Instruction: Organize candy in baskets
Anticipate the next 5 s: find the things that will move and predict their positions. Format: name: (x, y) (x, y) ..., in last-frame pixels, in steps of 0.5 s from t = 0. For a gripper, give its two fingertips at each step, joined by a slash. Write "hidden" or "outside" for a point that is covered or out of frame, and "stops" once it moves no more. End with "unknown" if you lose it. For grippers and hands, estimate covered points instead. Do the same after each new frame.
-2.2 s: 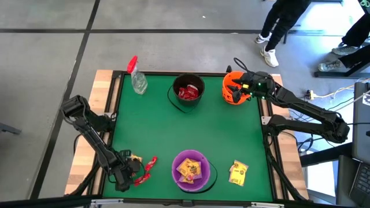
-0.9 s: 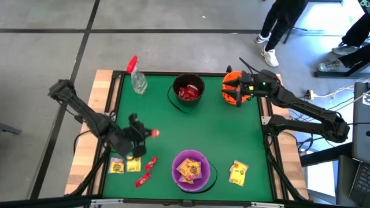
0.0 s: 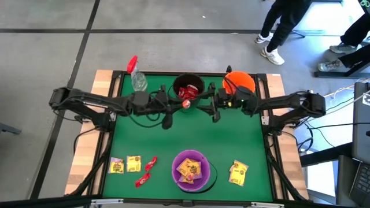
red and white wrapped candy: (186, 104) (190, 101) (191, 101) (191, 101) (191, 100) (196, 93) (213, 83) (231, 79) (236, 79) hidden hidden
robot's left gripper: (186, 103)/(186, 104) (190, 100)/(191, 101) (190, 100)/(191, 102) (190, 100)/(191, 102) (190, 98)/(191, 104) (178, 96)/(179, 104) (172, 101)/(173, 108) (170, 101)/(171, 108) (170, 100)/(171, 108) (168, 102)/(169, 109) (159, 120)/(160, 126)
robot's right gripper: (196, 105)/(195, 96) (189, 107)/(188, 96) (188, 105)/(187, 99) (188, 104)/(188, 103) (188, 104)/(188, 104) (192, 96)/(192, 96) (211, 84)/(211, 84) (233, 80)/(233, 80) (237, 83)/(239, 82) (231, 82)/(234, 78) (228, 85)/(230, 80)

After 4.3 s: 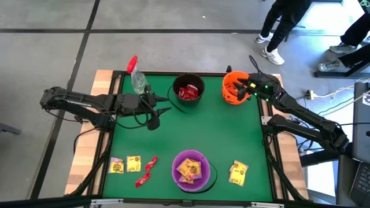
red wrapped candy: (151, 164) (151, 164) (151, 164) (151, 164) (152, 161) (154, 158) (155, 154) (169, 118) (178, 94) (183, 86) (183, 89)
robot's left gripper: (169, 101)/(171, 108) (163, 111)/(164, 118) (154, 136)/(154, 141) (154, 158)/(154, 164) (152, 161)/(152, 167) (151, 158)/(151, 163) (155, 156)/(156, 157) (172, 120)/(173, 121) (180, 88)/(180, 90) (186, 85)/(186, 87) (186, 84)/(187, 89)
robot's right gripper: (233, 83)/(237, 79) (230, 83)/(232, 79) (226, 85)/(228, 80) (226, 85)/(228, 80) (226, 85)/(228, 80) (223, 86)/(225, 82) stops

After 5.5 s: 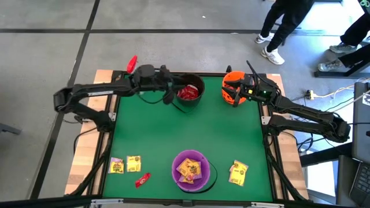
red wrapped candy: (142, 180) (142, 180) (142, 180) (142, 180) (142, 180) (142, 180) (142, 180) (149, 177) (163, 142) (172, 121) (178, 110)
robot's left gripper: (183, 80)/(185, 87) (169, 114)/(169, 121) (159, 146)/(159, 153) (146, 158)/(146, 165) (145, 166)/(145, 173) (145, 175)/(145, 182) (142, 177)/(141, 184) (146, 177)/(146, 178) (164, 150)/(164, 151) (183, 103)/(183, 105) (189, 82)/(189, 83)

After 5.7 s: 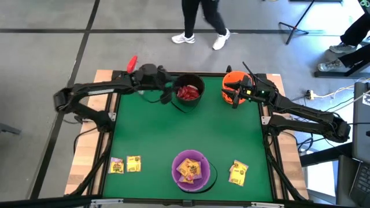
yellow candy packet: (134, 164) (134, 164) (134, 164) (134, 164) (134, 164) (151, 159) (167, 154) (181, 158) (185, 165) (185, 169) (185, 169)
robot's left gripper: (179, 82)/(181, 88) (153, 128)/(153, 134) (138, 152)/(139, 159) (131, 158)/(132, 164) (133, 158)/(133, 162) (139, 158)/(139, 158) (164, 149)/(164, 150) (180, 157)/(180, 157) (184, 161)/(183, 163) (177, 151)/(175, 156) (152, 149)/(151, 154)

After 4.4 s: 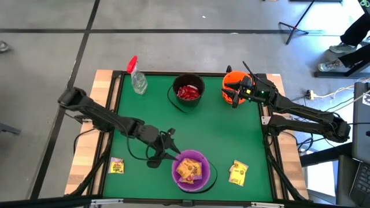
yellow and purple candy packet: (116, 166) (116, 166) (116, 166) hidden hidden hidden (150, 153) (167, 150) (185, 158) stops
robot's left gripper: (181, 155)/(178, 161) (156, 146)/(155, 151) (131, 152)/(132, 157) (117, 158)/(117, 164) (118, 159)/(118, 166) (119, 162)/(119, 162) (141, 155)/(141, 155) (169, 146)/(169, 146) (186, 160)/(186, 160) (189, 155)/(187, 160) (186, 157)/(183, 163)

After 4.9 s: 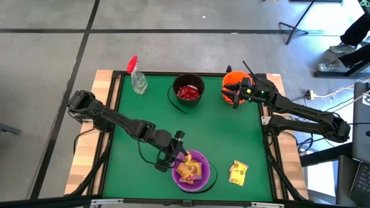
yellow candy packet: (238, 173) (238, 173) (238, 173) (238, 173) (239, 174) (238, 173) (233, 161) (230, 154) stops
robot's left gripper: (187, 157)/(184, 163) (187, 153)/(182, 162) (171, 129)/(169, 139) (166, 116)/(166, 125) stops
robot's right gripper: (222, 91)/(224, 86) (221, 92)/(223, 87) (218, 116)/(217, 110) (224, 146)/(223, 140) (232, 167)/(232, 161) (236, 170)/(235, 163) (230, 154)/(231, 150) (225, 146)/(226, 145) (228, 150)/(228, 149) (228, 153)/(229, 144) (226, 151)/(227, 144)

